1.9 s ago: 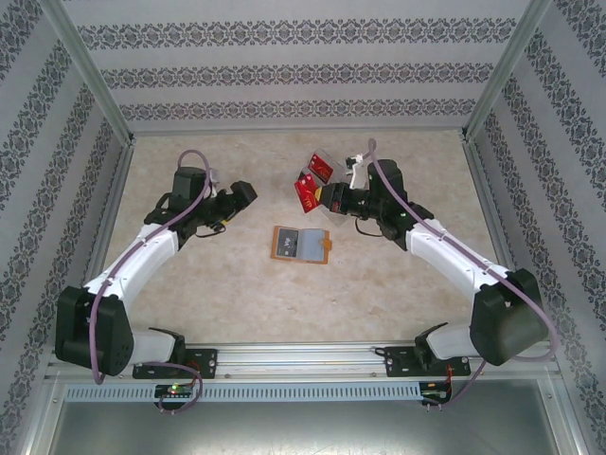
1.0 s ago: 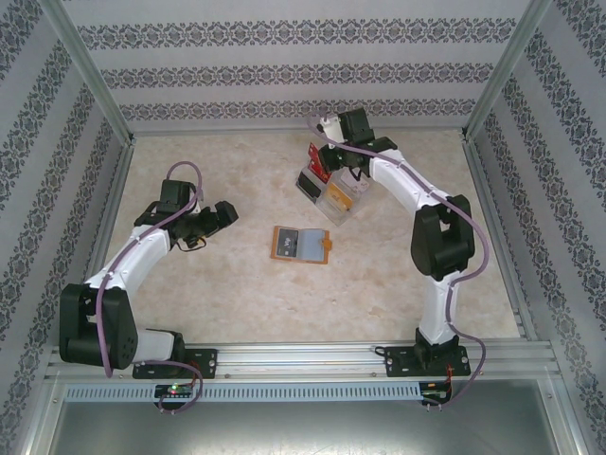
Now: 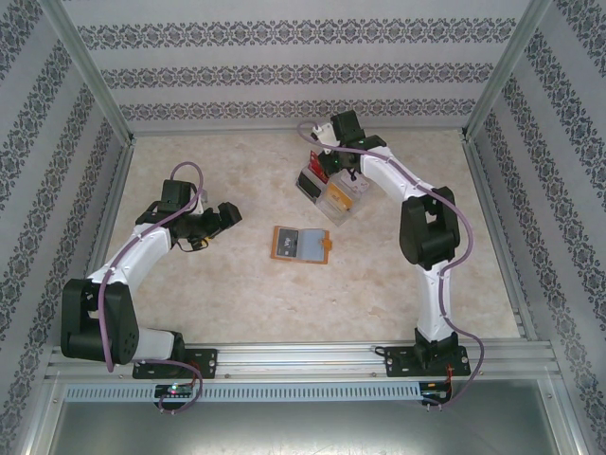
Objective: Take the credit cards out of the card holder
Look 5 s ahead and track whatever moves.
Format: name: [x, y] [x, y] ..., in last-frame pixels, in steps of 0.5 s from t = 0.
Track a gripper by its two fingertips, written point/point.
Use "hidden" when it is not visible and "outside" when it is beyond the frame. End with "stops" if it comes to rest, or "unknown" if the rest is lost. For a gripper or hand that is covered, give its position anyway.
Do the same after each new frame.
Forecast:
robot's left gripper: [197, 231]/[224, 216] [201, 232]/[227, 216] [205, 232]/[232, 217] [208, 233]/[233, 216] [212, 232]/[237, 215] [226, 234]/[246, 221] [254, 237]/[265, 233] [262, 242]/[266, 240] stops
robot's right gripper: [322, 160]/[322, 160] [320, 159]/[330, 155] [304, 202]/[319, 199] [286, 243]/[298, 243] [282, 248]/[292, 248] [284, 250]/[295, 251] [288, 243]/[294, 245] [293, 246]/[297, 247] stops

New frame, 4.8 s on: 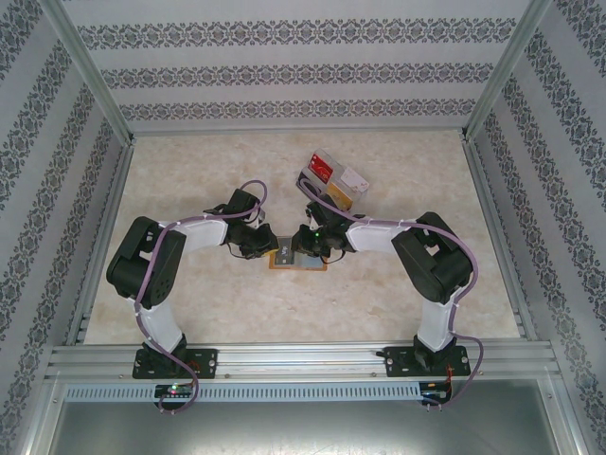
black credit card: [285, 250] [287, 250] [288, 250] [292, 249] [298, 246] [309, 231] [314, 200] [310, 183] stops
robot's left gripper: [263, 243]/[266, 242] [263, 243]/[266, 242] [263, 242]/[270, 239] [263, 242]/[270, 239] [264, 242]/[270, 239] [256, 236]/[272, 229] [208, 226]/[235, 210] [191, 231]/[220, 216] stops
robot's right gripper: [291, 248]/[294, 249] [290, 248]/[293, 249] [294, 248]/[294, 248] [294, 247]/[299, 250] [295, 248]/[295, 248] [312, 230]/[312, 230] [318, 197]/[319, 197] [306, 169]/[306, 168] [305, 173]/[306, 173] [308, 177]/[308, 176] [308, 179]/[308, 179]

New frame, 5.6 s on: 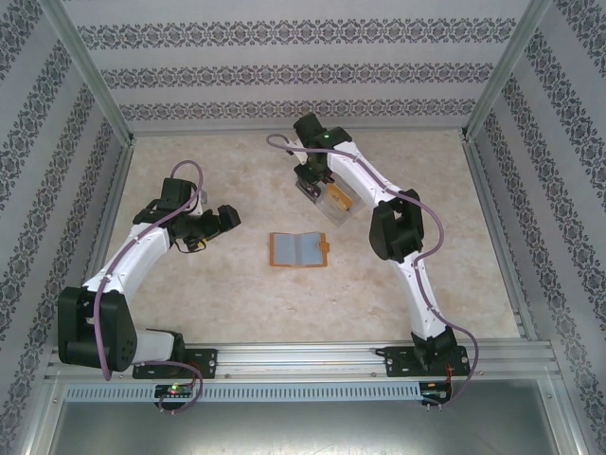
robot's left gripper: [192, 233]/[222, 219] [197, 238]/[225, 225] [232, 241]/[249, 236] [257, 245]/[268, 242] [265, 248]/[269, 247] [270, 248]/[271, 248] [270, 248]/[271, 248] [270, 248]/[271, 248] [270, 248]/[271, 248] [272, 248]/[272, 248] [233, 209]/[260, 203]
robot's right gripper: [305, 179]/[311, 174] [299, 197]/[314, 192] [303, 256]/[316, 256] [308, 256]/[321, 257] [308, 254]/[318, 255] [305, 258]/[310, 258] [310, 252]/[321, 253] [308, 254]/[321, 254] [313, 254]/[323, 254] [306, 255]/[309, 255] [319, 215]/[344, 216]

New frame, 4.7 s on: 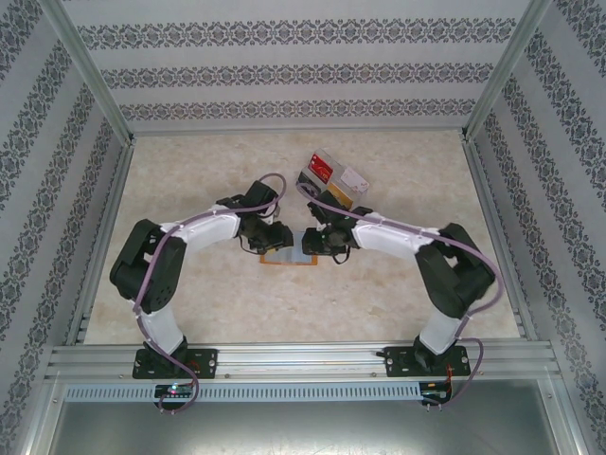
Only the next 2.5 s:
robot's left gripper: [265, 240]/[278, 238] [182, 207]/[216, 194] [138, 229]/[172, 215] [151, 226]/[185, 218] [160, 221]/[193, 216] [162, 217]/[195, 212]
robot's right gripper: [305, 249]/[314, 249] [352, 200]/[387, 202] [406, 209]/[442, 216] [396, 204]/[430, 206] [391, 204]/[424, 204] [392, 204]/[425, 204]

